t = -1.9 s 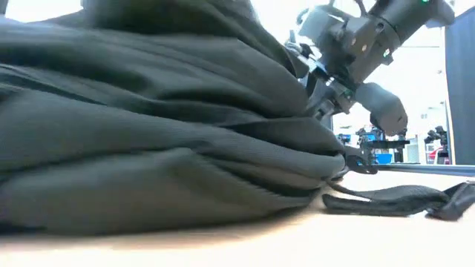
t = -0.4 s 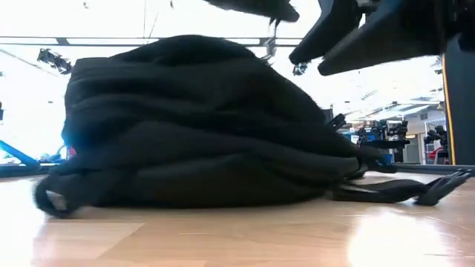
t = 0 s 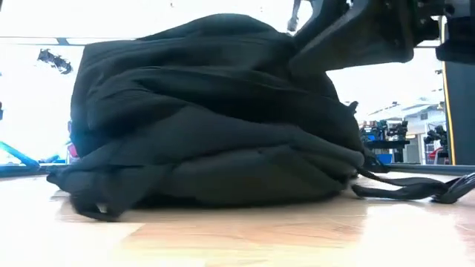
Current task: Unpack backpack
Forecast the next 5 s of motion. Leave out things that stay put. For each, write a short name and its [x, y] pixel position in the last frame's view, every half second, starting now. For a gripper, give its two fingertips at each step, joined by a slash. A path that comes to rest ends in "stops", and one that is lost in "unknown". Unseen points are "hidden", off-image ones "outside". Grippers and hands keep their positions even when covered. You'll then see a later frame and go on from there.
black backpack: [209, 121] [243, 131] [258, 131] [257, 130] [255, 130] [255, 130] [257, 130] [262, 130] [269, 130] [315, 138] [322, 139]
robot's left gripper: outside [286, 24]/[286, 24] outside [304, 18]/[310, 14] [312, 31]/[320, 24] [315, 46]/[320, 43] [318, 46]/[318, 46] [319, 44]/[319, 44] [301, 42]/[301, 42] [228, 54]/[228, 54] [207, 118]/[207, 118]
robot's right gripper: [290, 72]/[277, 65] [333, 102]/[333, 102] [350, 103]/[350, 103] [349, 101]/[349, 101] [346, 100]/[346, 100] [345, 102]/[345, 102] [345, 102]/[345, 102] [378, 118]/[363, 111] [371, 116]/[371, 115] [403, 126]/[403, 125] [422, 122]/[421, 120]

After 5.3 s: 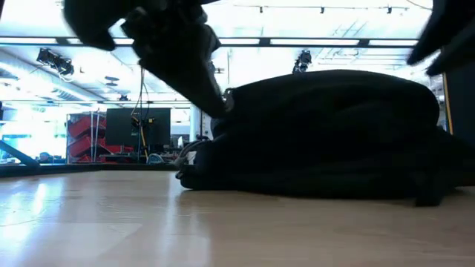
black backpack: [327, 139] [328, 137] [331, 139] [355, 145] [366, 150] [369, 153] [372, 149] [375, 143] [379, 136] stops
robot's left gripper: [223, 117]/[223, 117] [254, 97]/[254, 97] [275, 67]/[275, 67] [227, 90]/[227, 90] [214, 123]/[214, 123] [210, 122]/[210, 122] [223, 123]/[223, 123] [250, 83]/[252, 81] [267, 25]/[269, 19] outside outside
robot's right gripper: [427, 74]/[413, 67] [320, 48]/[303, 50] [298, 94]/[294, 93] [375, 126]/[375, 126] [474, 146]/[473, 146] outside outside outside/[437, 102] [404, 8]/[343, 19] [283, 27]/[279, 30] outside

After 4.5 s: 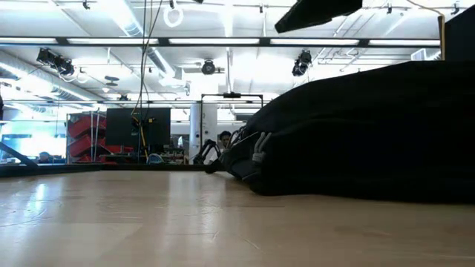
robot's left gripper: outside outside [129, 23]/[129, 23] [127, 53]/[127, 53] [128, 56]/[128, 56] [131, 78]/[131, 78] [129, 54]/[129, 54] [131, 83]/[132, 82] stops
robot's right gripper: [283, 27]/[279, 30] outside outside [378, 22]/[378, 22] [362, 78]/[362, 78] [363, 83]/[364, 83] stops

